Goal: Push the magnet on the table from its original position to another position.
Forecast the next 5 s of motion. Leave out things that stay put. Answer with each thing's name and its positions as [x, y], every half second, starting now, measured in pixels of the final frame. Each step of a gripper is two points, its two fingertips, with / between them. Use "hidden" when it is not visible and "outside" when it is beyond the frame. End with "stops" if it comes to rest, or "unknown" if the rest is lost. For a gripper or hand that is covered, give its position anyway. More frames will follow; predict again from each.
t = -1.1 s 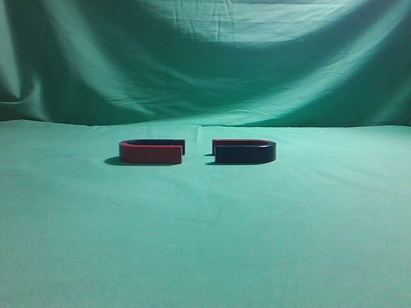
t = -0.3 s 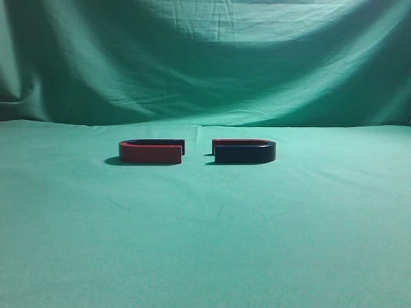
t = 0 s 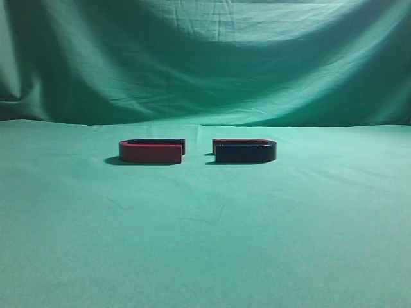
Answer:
horseshoe magnet with dark blue front: [244, 151] [244, 151] [244, 151] [244, 151] [244, 151] [237, 151] [221, 151] [218, 151] stops
robot's right gripper: outside outside outside [383, 44]/[383, 44] [304, 125]/[304, 125] [283, 152]/[283, 152] [256, 148]/[256, 148] [262, 104]/[262, 104] outside outside outside

